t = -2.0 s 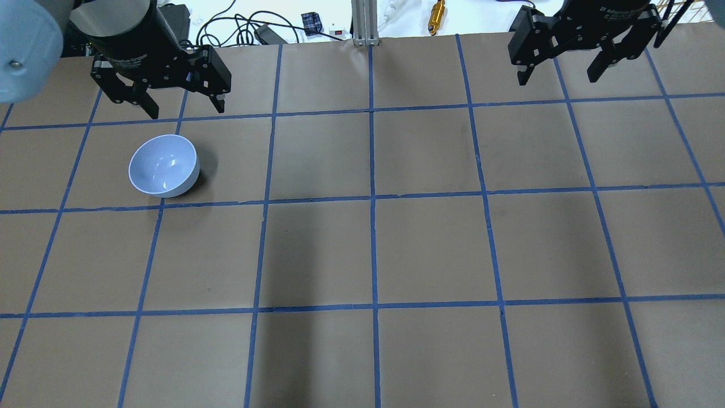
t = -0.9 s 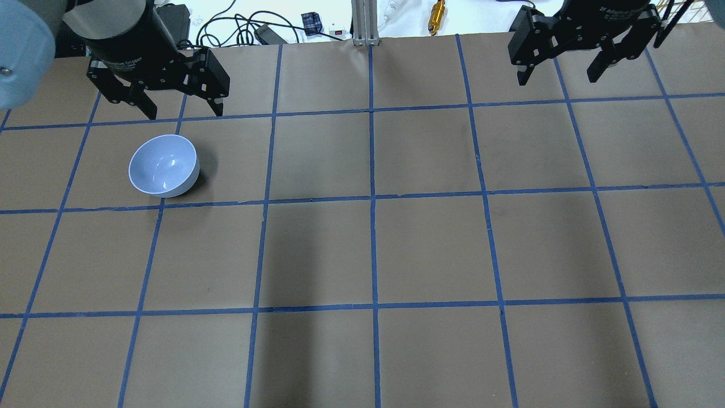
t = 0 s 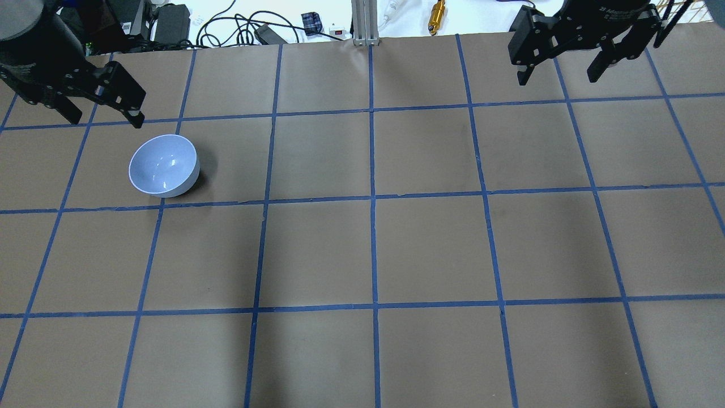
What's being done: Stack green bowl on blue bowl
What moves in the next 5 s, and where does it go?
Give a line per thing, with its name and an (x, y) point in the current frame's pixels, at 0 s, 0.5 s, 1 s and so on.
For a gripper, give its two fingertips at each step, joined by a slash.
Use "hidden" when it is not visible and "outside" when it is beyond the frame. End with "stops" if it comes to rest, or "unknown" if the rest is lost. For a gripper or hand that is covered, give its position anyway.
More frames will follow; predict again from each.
robot's left gripper: (82, 123)/(143, 127) outside/(50, 149) outside outside outside outside outside outside outside outside outside

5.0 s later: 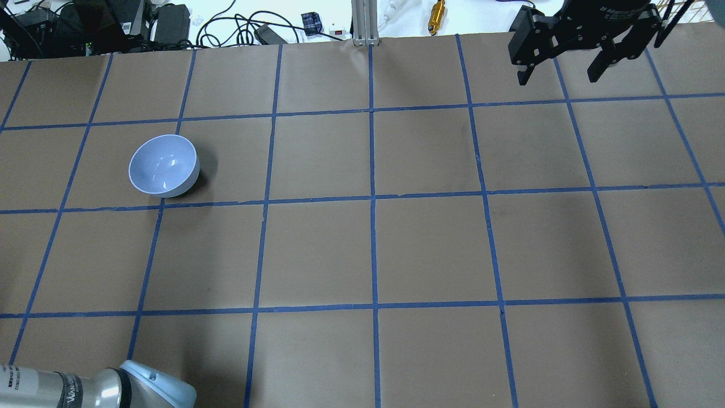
green bowl: hidden hidden hidden hidden (23, 109) (77, 112) (116, 127) (154, 143) (155, 150) (156, 156) (157, 160)
robot's left gripper: outside outside outside outside (11, 148)/(10, 150) (96, 132)/(95, 134) (142, 151)/(141, 154) (155, 175)/(154, 177) (156, 187)/(156, 189) (156, 189)/(155, 191) (160, 187)/(158, 198)

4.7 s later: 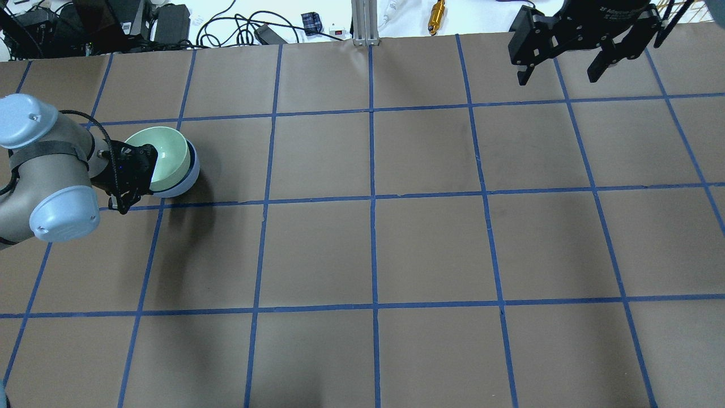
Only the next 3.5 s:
robot's left gripper: (157, 189)/(156, 192) (161, 183)/(157, 200) (144, 150)/(137, 191) (111, 115)/(115, 159) (113, 93)/(142, 131) (155, 102)/(210, 118) (178, 120)/(240, 112) (176, 121)/(239, 111)

